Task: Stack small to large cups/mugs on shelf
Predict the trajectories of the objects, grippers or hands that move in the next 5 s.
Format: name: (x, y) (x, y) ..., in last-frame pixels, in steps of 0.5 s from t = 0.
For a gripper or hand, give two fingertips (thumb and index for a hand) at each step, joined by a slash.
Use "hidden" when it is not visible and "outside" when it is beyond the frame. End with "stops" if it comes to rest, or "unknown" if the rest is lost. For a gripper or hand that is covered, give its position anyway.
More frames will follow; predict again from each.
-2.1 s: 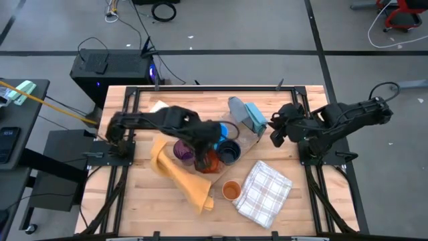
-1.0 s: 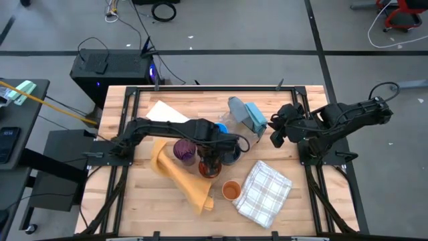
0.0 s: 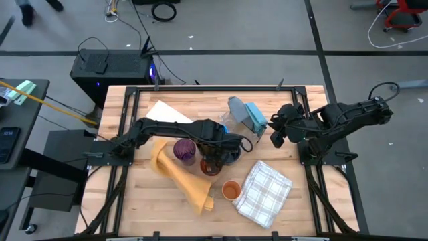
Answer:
robot's left gripper: (210, 155)/(210, 156) (212, 155)/(212, 156) (211, 155)/(212, 156) (212, 155)/(212, 156) (212, 155)/(212, 156) (212, 154)/(212, 156) (211, 153)/(212, 157) (209, 152)/(210, 158) (209, 154)/(210, 159) (214, 151)/(214, 157) (244, 138)/(244, 144)

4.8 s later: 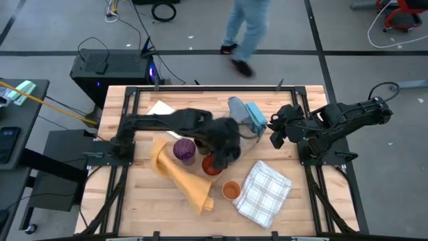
orange plastic cup: (231, 191) (231, 191) (231, 191) (231, 191) (231, 191) (230, 191) (229, 191) (226, 189) (225, 186) (219, 180) (207, 176)
robot's left gripper: (231, 149)/(231, 154) (235, 116)/(235, 123) (213, 90)/(214, 96) (199, 72)/(200, 79) (189, 65)/(190, 73) (185, 64)/(186, 72) (184, 61)/(186, 69) (183, 60)/(185, 68) (181, 53)/(183, 61) stops
robot's right gripper: (267, 126)/(270, 123) (255, 157)/(255, 153) (239, 184)/(237, 179) (239, 200)/(237, 196) (236, 204)/(232, 197) (235, 203)/(231, 196) (239, 205)/(234, 198) (233, 197)/(232, 196) (236, 197)/(236, 197) (226, 190)/(226, 190) (210, 184)/(210, 184)

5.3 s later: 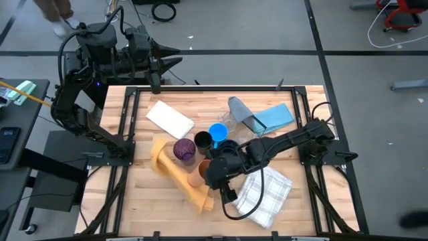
hand on the left: outside outside outside outside outside outside outside outside outside (337, 22)/(331, 30) (356, 27)/(348, 37)

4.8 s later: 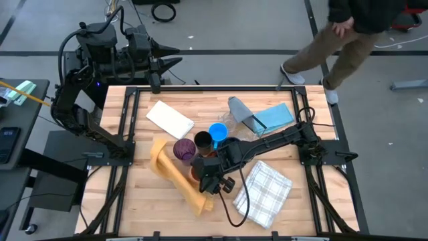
hand on the left: (350, 27)/(342, 37) (366, 27)/(358, 37) (365, 27)/(356, 37) (361, 28)/(354, 34) (351, 32)/(344, 38) (349, 33)/(344, 39) (348, 33)/(343, 39) (344, 31)/(339, 37) (339, 30)/(336, 36) (340, 28)/(336, 34) (352, 29)/(347, 35)
hand on the right: outside outside outside outside (403, 43)/(400, 46) (391, 50)/(388, 53) (389, 51)/(385, 54) (385, 49)/(382, 52) (382, 47)/(378, 50) (381, 47)/(378, 50) (392, 51)/(389, 54)
robot's left gripper: (179, 51)/(182, 59) (179, 49)/(181, 57) (178, 48)/(181, 56) (178, 48)/(181, 56) (178, 48)/(181, 56) (178, 46)/(181, 55) (178, 46)/(181, 54) (181, 43)/(184, 52) (186, 45)/(189, 53) stops
robot's right gripper: (204, 181)/(204, 181) (211, 179)/(210, 179) (212, 182)/(210, 180) (212, 180)/(208, 177) (211, 178)/(207, 174) (208, 163)/(207, 161) (242, 109)/(242, 109) (298, 89)/(298, 89) (295, 109)/(295, 109) (284, 132)/(284, 132) (274, 136)/(274, 136)

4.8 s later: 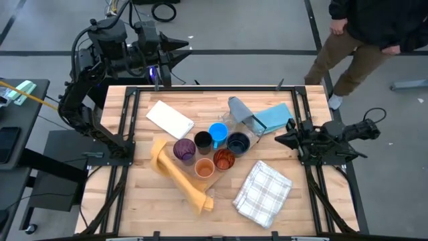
hand on the left: (344, 28)/(340, 34) (362, 30)/(358, 37) (361, 27)/(357, 33) (359, 24)/(355, 30) (356, 23)/(352, 29) (354, 23)/(350, 28) stops
hand on the right: (385, 50)/(382, 52) (402, 54)/(399, 57) (398, 53)/(395, 56) (394, 52)/(391, 55) (393, 50)/(389, 53) (390, 50)/(387, 53) (388, 50)/(385, 53) stops
robot's left gripper: (188, 44)/(191, 52) (188, 43)/(191, 51) (188, 43)/(191, 51) (188, 43)/(191, 51) (188, 43)/(191, 51) (188, 43)/(191, 51) (188, 43)/(191, 51) (188, 45)/(191, 52) (188, 45)/(191, 53) (193, 54)/(194, 59) (139, 72)/(139, 72)
robot's right gripper: (275, 138)/(275, 138) (273, 134)/(273, 134) (271, 130)/(271, 130) (270, 133)/(270, 133) (267, 139)/(267, 139) (264, 141)/(264, 141) (266, 137)/(266, 137) stops

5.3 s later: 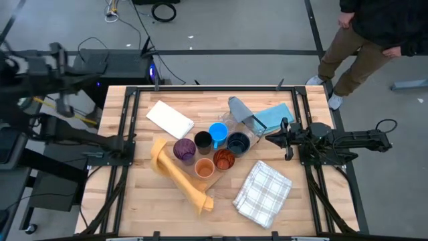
robot's left gripper: (105, 75)/(105, 75) (32, 78)/(32, 78) (44, 100)/(44, 100) (128, 98)/(128, 98) (143, 103)/(143, 103) (158, 111)/(158, 111) (163, 123)/(163, 124) (167, 130)/(167, 130) (164, 126)/(164, 126) (168, 140)/(168, 140) (170, 141)/(170, 141)

